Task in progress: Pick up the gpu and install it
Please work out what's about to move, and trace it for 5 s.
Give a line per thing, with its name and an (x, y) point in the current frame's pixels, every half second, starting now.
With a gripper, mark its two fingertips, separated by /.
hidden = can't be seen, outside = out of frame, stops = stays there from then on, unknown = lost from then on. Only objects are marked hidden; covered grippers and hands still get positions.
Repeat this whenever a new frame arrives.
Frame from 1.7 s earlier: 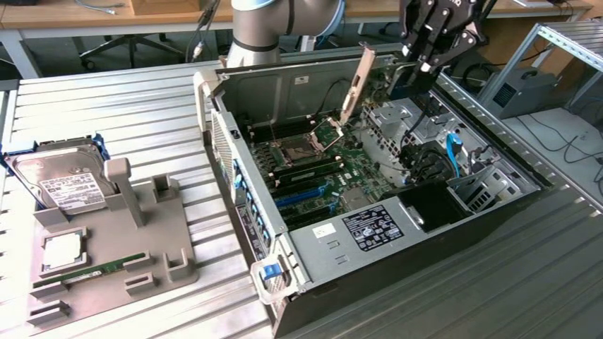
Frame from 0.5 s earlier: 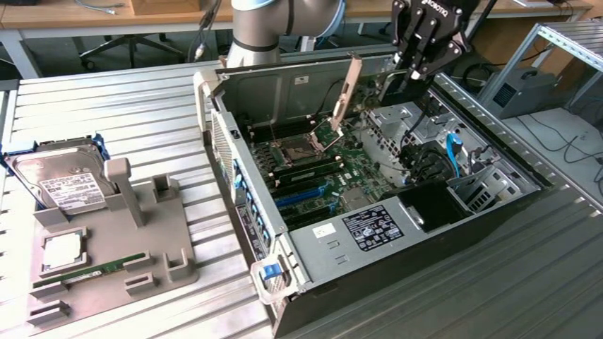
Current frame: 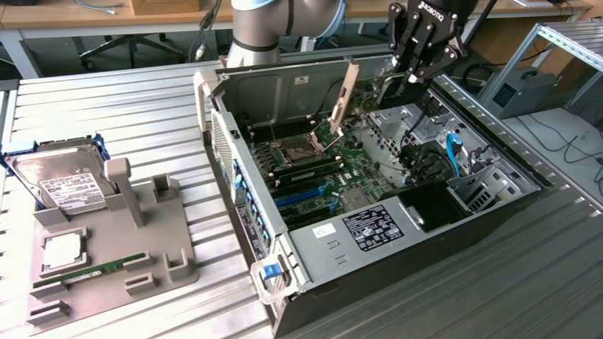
green graphics card with metal bracket: (380, 94) (378, 98) (376, 101) (374, 104) (372, 104) (369, 105) (365, 106) (361, 108) (359, 109) (356, 112) (354, 114)
gripper: (395, 82)/(402, 89) (393, 85)/(400, 92) (390, 88)/(397, 95) (389, 91)/(395, 98) (389, 92)/(395, 99) (386, 92)/(392, 100) (380, 94)/(386, 101) (376, 94)/(382, 102) (375, 95)/(381, 102) (372, 98)/(378, 106) (370, 102)/(376, 109)

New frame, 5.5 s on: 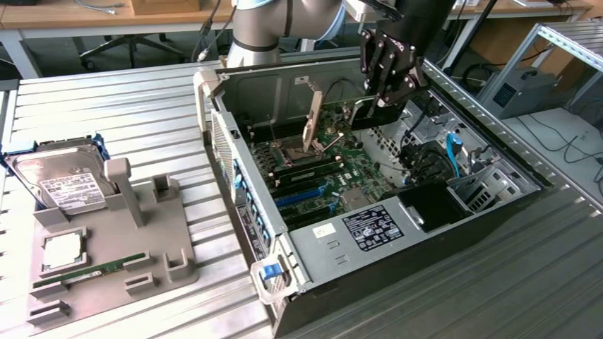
green graphics card with metal bracket: (352, 118) (352, 118) (352, 118) (350, 120) (349, 121) (347, 122) (346, 124) (345, 125) (345, 126) (344, 128) (343, 130)
gripper: (368, 105)/(374, 112) (368, 105)/(374, 112) (367, 105)/(373, 113) (365, 105)/(371, 113) (363, 106)/(369, 113) (362, 107)/(368, 115) (361, 111)/(366, 118) (360, 111)/(366, 118) (360, 111)/(366, 119) (359, 113)/(365, 121) (358, 116)/(363, 124)

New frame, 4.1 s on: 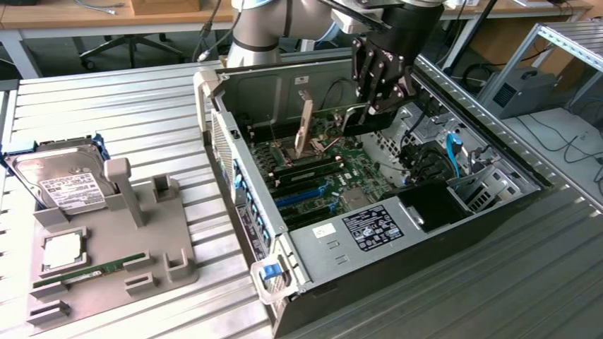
green graphics card with metal bracket: (345, 126) (344, 129) (342, 131) (341, 133) (340, 137) (339, 141) (338, 145) (337, 147) stops
gripper: (360, 112)/(365, 120) (359, 114)/(365, 122) (358, 117)/(363, 124) (357, 120)/(362, 127) (355, 123)/(360, 131) (353, 128)/(358, 136) (351, 131)/(356, 139) (350, 134)/(355, 142) stops

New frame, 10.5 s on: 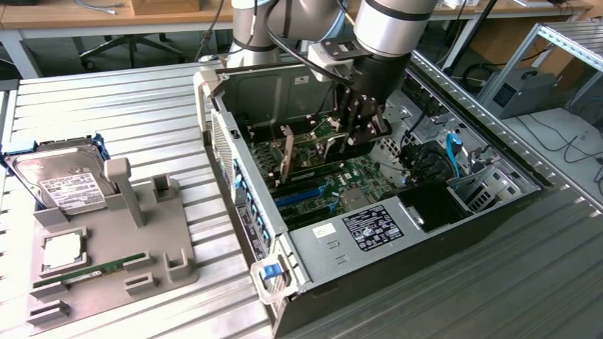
green graphics card with metal bracket: (327, 153) (326, 154) (325, 156) (324, 158) (324, 159) (323, 160) (323, 161) (322, 164) stops
gripper: (341, 140)/(346, 148) (341, 140)/(346, 148) (340, 141)/(345, 149) (340, 144)/(345, 152) (339, 146)/(344, 153) (339, 146)/(344, 153) (338, 147)/(343, 155) (337, 149)/(342, 157) stops

